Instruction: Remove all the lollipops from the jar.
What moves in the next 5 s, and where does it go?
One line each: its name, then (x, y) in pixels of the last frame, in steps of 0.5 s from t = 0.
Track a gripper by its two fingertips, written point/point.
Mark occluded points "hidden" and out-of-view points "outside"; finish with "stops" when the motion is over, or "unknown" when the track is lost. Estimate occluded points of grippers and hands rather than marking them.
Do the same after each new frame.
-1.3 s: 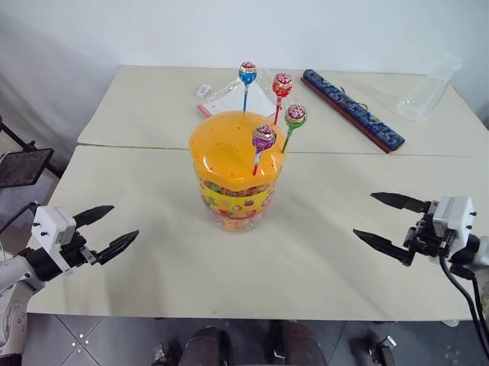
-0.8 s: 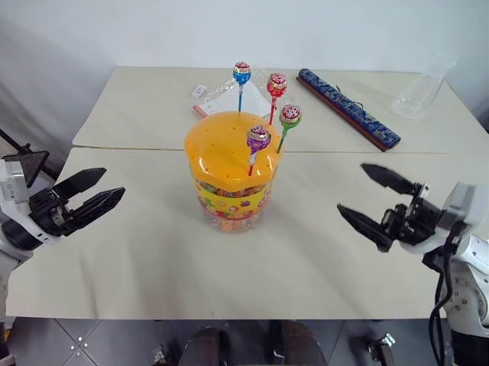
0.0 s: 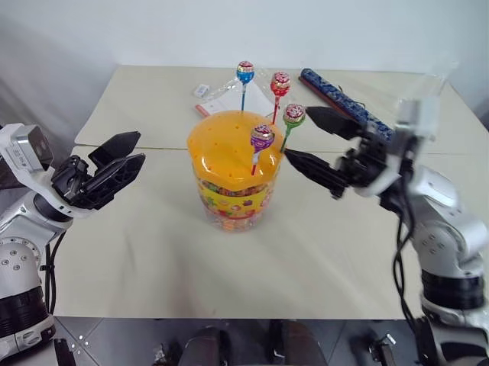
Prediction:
green lollipop: (292, 123) (301, 116) (375, 180) (384, 217) (386, 227) (391, 226) (390, 224) (388, 223) (387, 222) hidden hidden
red lollipop: (280, 91) (282, 93) (286, 92) (280, 91) (283, 91) (281, 91) (294, 112) (339, 165) (383, 218) hidden hidden
purple lollipop: (261, 144) (260, 146) (265, 145) (258, 144) (261, 145) (259, 147) (253, 147) (252, 147) (250, 147) (254, 146) (259, 149)
left gripper: (141, 133)/(145, 155) (141, 136)/(144, 160) (162, 147)/(165, 189) (150, 135)/(152, 173) (143, 134)/(145, 161) (148, 134)/(149, 156) (151, 131)/(151, 157) (149, 135)/(150, 165) (147, 139)/(149, 174) (147, 145)/(149, 179) (148, 150)/(148, 181)
right gripper: (305, 109)/(283, 150) (285, 116)/(277, 127) (366, 182)/(362, 185) (376, 186)/(366, 204) (322, 134)/(309, 158) (281, 103)/(273, 116) (284, 111)/(280, 120) (308, 130)/(303, 148) (331, 150)/(325, 176) (294, 156)/(291, 183) (234, 159)/(233, 171)

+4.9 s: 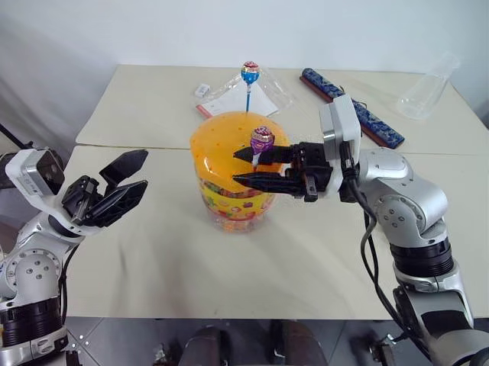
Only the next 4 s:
green lollipop: hidden (397, 227) (386, 221) (374, 213) hidden hidden (384, 219) (376, 213) (374, 212)
red lollipop: hidden (408, 242) (402, 239) (394, 236) hidden hidden (403, 246) (396, 238) (394, 237)
purple lollipop: (261, 146) (346, 107) (381, 151) (397, 220) hidden hidden (407, 227) (399, 221) (397, 219)
blue lollipop: (249, 81) (254, 81) (246, 81) (235, 81) (236, 81) (234, 80) (325, 57) (403, 178) (417, 205)
left gripper: (148, 151)/(148, 181) (175, 156)/(174, 198) (166, 153)/(169, 193) (147, 148)/(156, 182) (130, 139)/(139, 166) (125, 136)/(135, 160) (140, 138)/(145, 172) (160, 171)/(159, 211) (159, 181)/(163, 218)
right gripper: (233, 154)/(232, 177) (319, 117)/(316, 124) (354, 130)/(347, 147) (371, 159)/(360, 189) (307, 111)/(295, 133) (242, 94)/(238, 102) (317, 71)/(314, 75) (403, 182)/(400, 187) (406, 198)/(396, 221)

